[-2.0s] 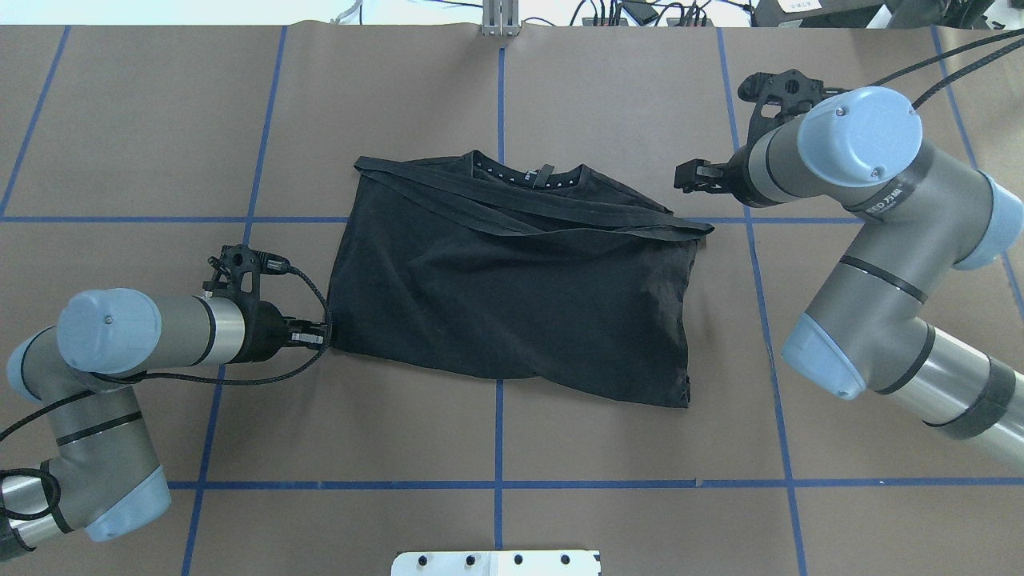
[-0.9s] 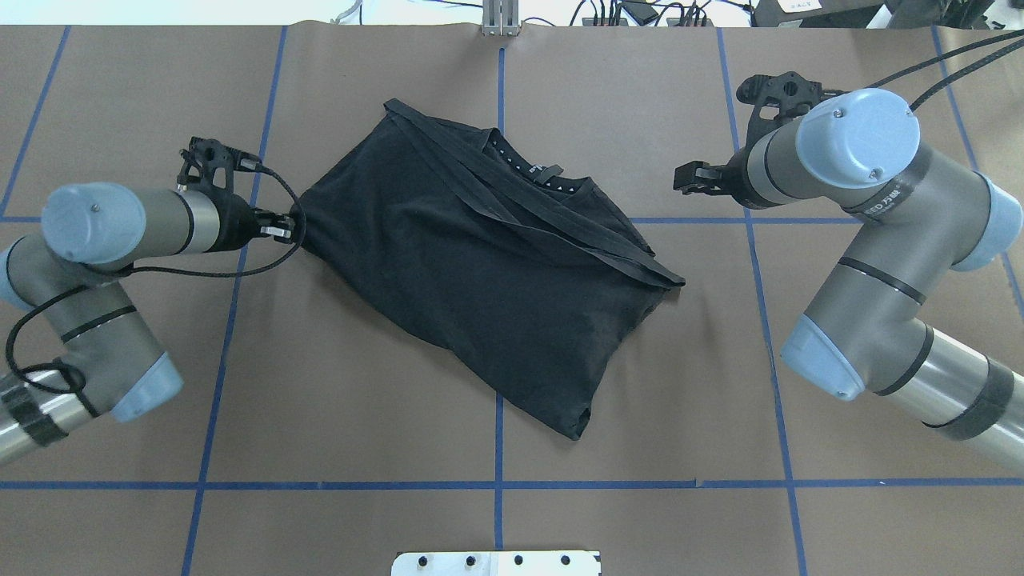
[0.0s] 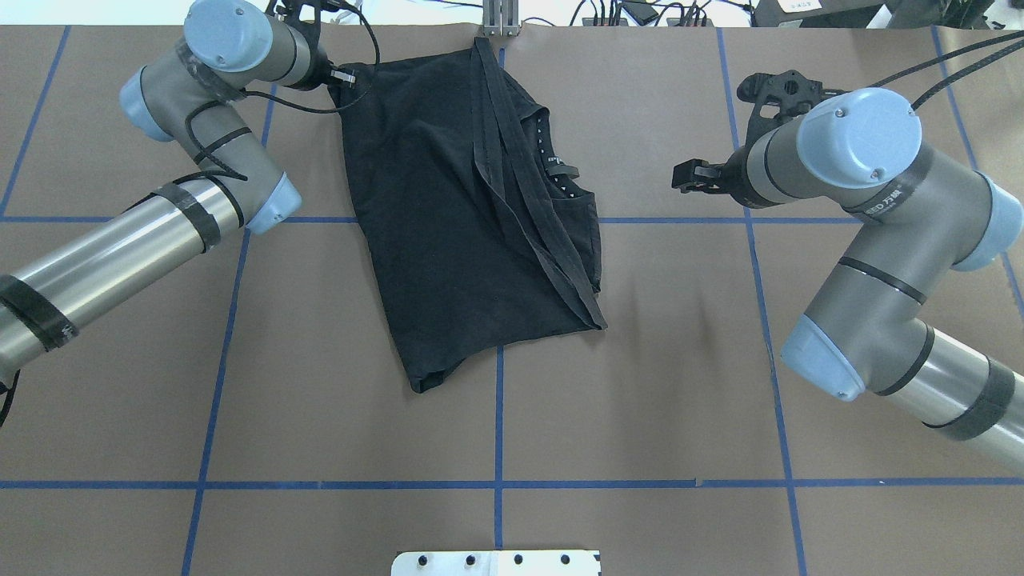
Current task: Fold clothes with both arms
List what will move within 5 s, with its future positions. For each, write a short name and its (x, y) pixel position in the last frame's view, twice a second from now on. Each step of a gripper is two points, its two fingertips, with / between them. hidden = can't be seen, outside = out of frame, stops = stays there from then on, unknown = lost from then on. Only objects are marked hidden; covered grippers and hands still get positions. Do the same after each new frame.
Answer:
black t-shirt: (466, 210) (462, 210) (461, 210) (461, 210) (461, 210) (461, 210) (461, 210) (461, 210) (462, 209) (476, 224) (484, 247)
robot's left gripper: (337, 79)/(339, 80) (294, 69)/(324, 81) (255, 86)/(301, 107) (242, 101)/(288, 120) (230, 110)/(276, 130) (226, 118)/(272, 139) (223, 120)/(269, 142) stops
robot's right gripper: (686, 187)/(748, 195) (664, 197)/(726, 204) (612, 204)/(671, 216) (585, 229)/(636, 248) (579, 242)/(623, 263) (569, 267)/(605, 285) (574, 279)/(603, 291) (577, 281)/(603, 290) (591, 278)/(592, 278) (604, 296)/(606, 296) (590, 363)/(591, 363)

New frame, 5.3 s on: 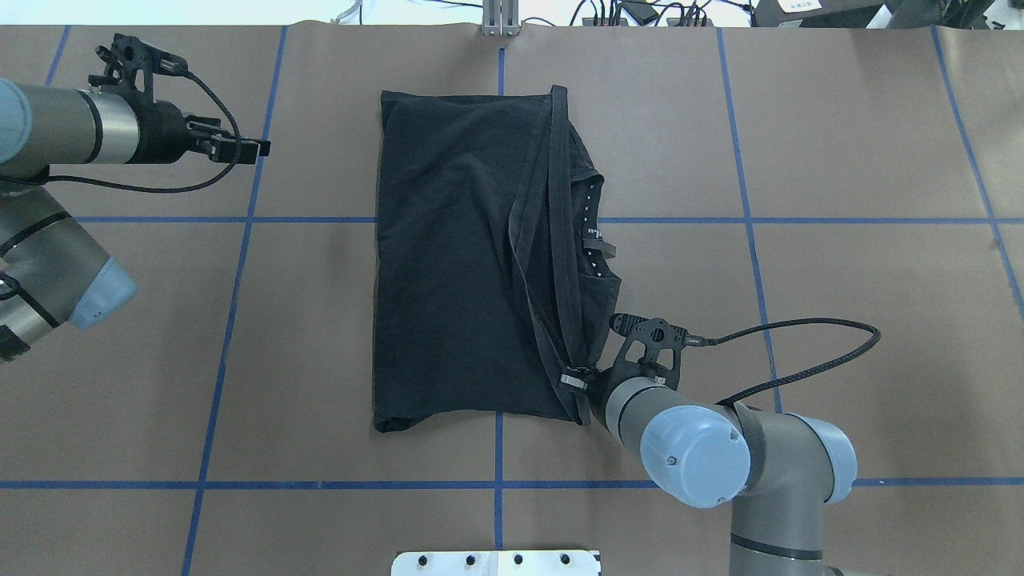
robot's left gripper: (222, 127)/(268, 148) (221, 130)/(267, 150) (217, 135)/(263, 155) (211, 141)/(257, 160) (212, 144)/(257, 163) (211, 145)/(256, 165) (211, 145)/(256, 165) (211, 146)/(256, 165) (223, 150)/(267, 167) (275, 241)/(318, 248) (325, 377)/(370, 371)
robot's right gripper: (587, 371)/(588, 372) (581, 354)/(599, 358) (545, 318)/(608, 322) (517, 316)/(573, 314) (536, 319)/(549, 318) (541, 319)/(542, 319) (597, 330)/(597, 330) (623, 348)/(625, 347) (605, 298)/(648, 299) (627, 291)/(692, 295) (663, 314)/(724, 317)

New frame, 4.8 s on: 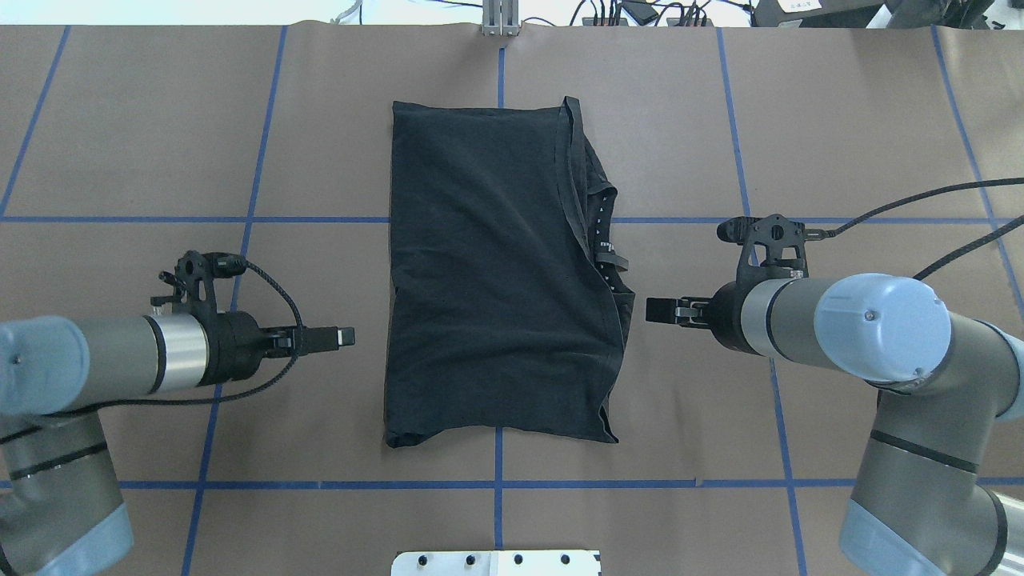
robot's left gripper: (308, 335)/(353, 334) (343, 412)/(387, 398) (379, 429)/(421, 411) (388, 434)/(428, 417) (396, 431)/(423, 419) (393, 432)/(421, 420) (402, 422)/(403, 421) (368, 424)/(369, 424) stops
robot's right gripper: (654, 309)/(716, 313) (665, 314)/(726, 318) (663, 314)/(724, 317) (663, 314)/(723, 317) (662, 313)/(723, 316) (661, 313)/(722, 317) (653, 312)/(714, 316) (614, 325)/(675, 333) (567, 349)/(625, 368) (551, 342)/(605, 365) (548, 350)/(601, 372)

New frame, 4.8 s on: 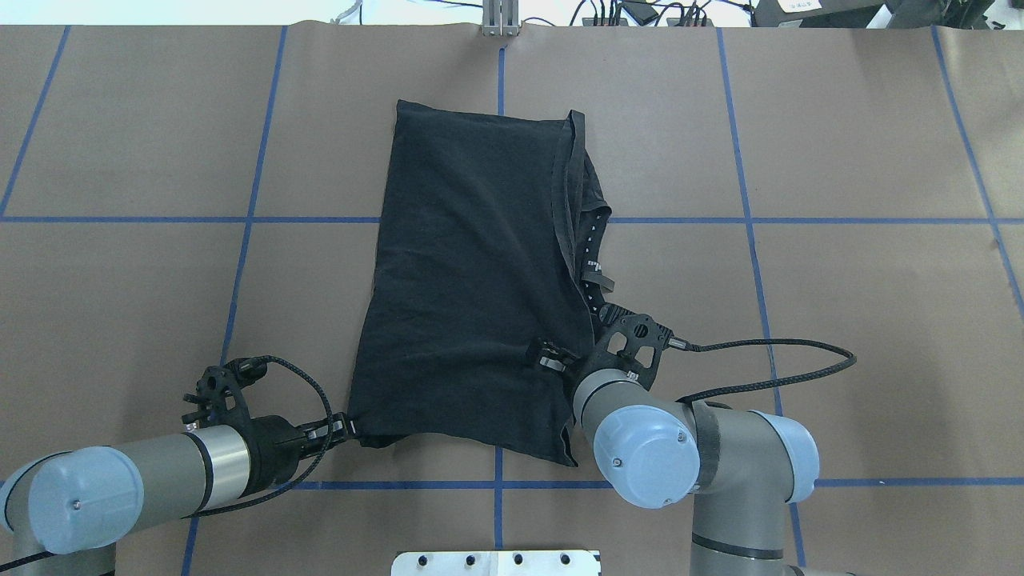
robot's right gripper: (548, 346)/(601, 369) (549, 352)/(601, 374) (550, 352)/(598, 372) (556, 354)/(586, 366) (560, 354)/(582, 363) (567, 353)/(567, 353) (568, 355)/(569, 355) (568, 351)/(583, 357) (557, 342)/(610, 359) (565, 343)/(604, 355) (570, 344)/(599, 353)

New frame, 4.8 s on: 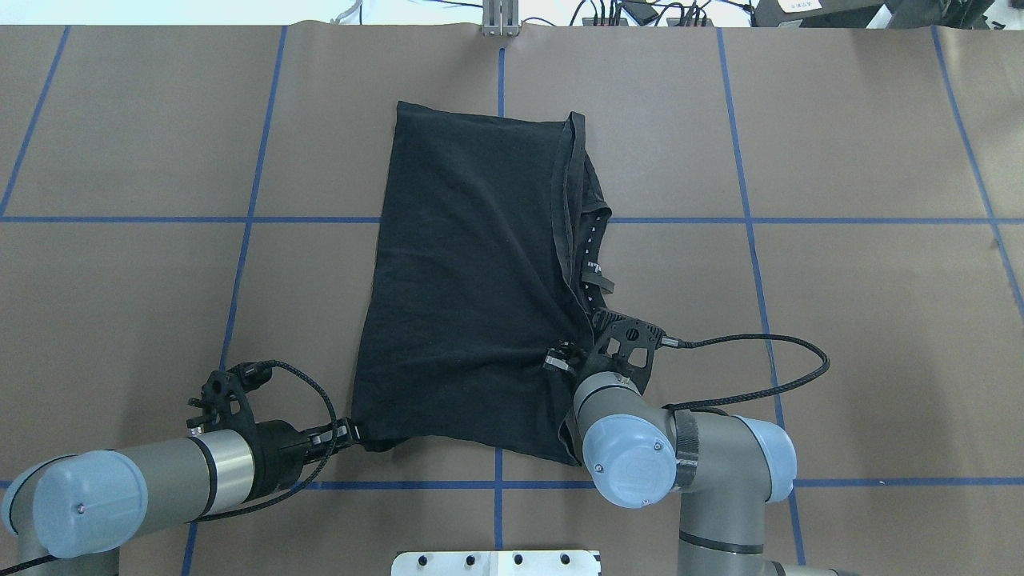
black t-shirt: (485, 285) (485, 285) (488, 298) (494, 339) (497, 354) (508, 314) (500, 279) (495, 267) (496, 259) stops
robot's left gripper: (367, 431)/(368, 430) (367, 430)/(368, 430) (373, 431)/(374, 430) (373, 472)/(374, 471) (383, 471)/(385, 470) (423, 354)/(424, 353) (403, 245)/(404, 245) (398, 178)/(399, 178) (408, 163)/(409, 163) (412, 160)/(416, 160) (354, 162)/(402, 159)
robot's right gripper: (569, 344)/(602, 354) (581, 347)/(583, 348) (581, 351)/(583, 351) (587, 405)/(589, 406) (588, 387)/(590, 388) (585, 309)/(587, 310) (587, 266)/(589, 267) (589, 254)/(591, 255) (581, 239)/(583, 240) (589, 224)/(595, 226) (564, 181)/(612, 197)

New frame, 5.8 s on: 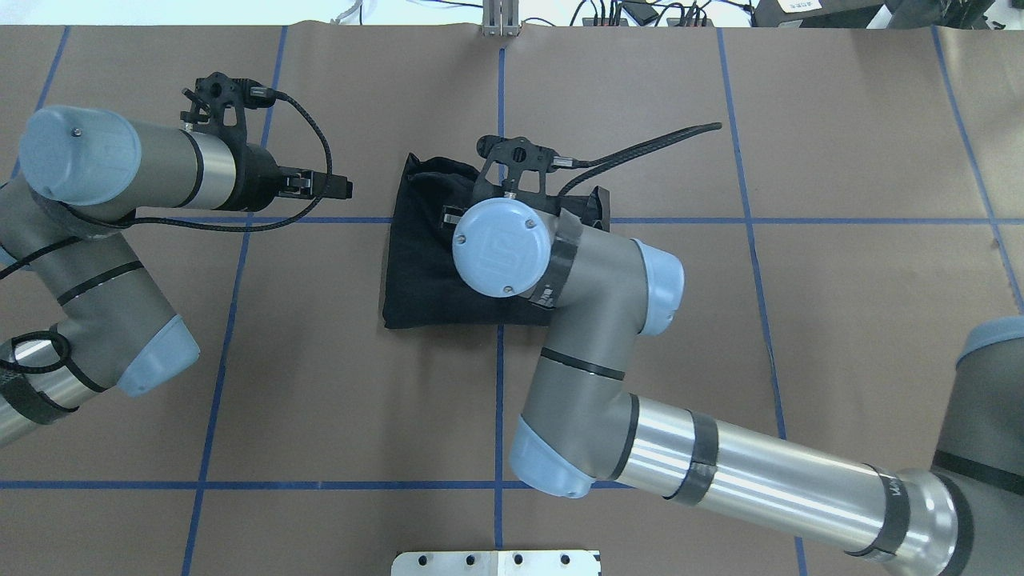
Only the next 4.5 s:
robot's left gripper: (296, 184)/(349, 190) (296, 184)/(349, 190) (296, 184)/(349, 189) (296, 184)/(349, 189) (296, 184)/(349, 189) (295, 184)/(349, 190) (222, 169)/(283, 184) (17, 118)/(92, 153) outside outside
robot's right gripper: (475, 218)/(532, 230) (451, 231)/(487, 242) (479, 245)/(489, 248) (509, 217)/(512, 217) (542, 151)/(542, 151) (540, 122)/(548, 123) (630, 142)/(676, 145) (803, 174)/(873, 164) outside outside

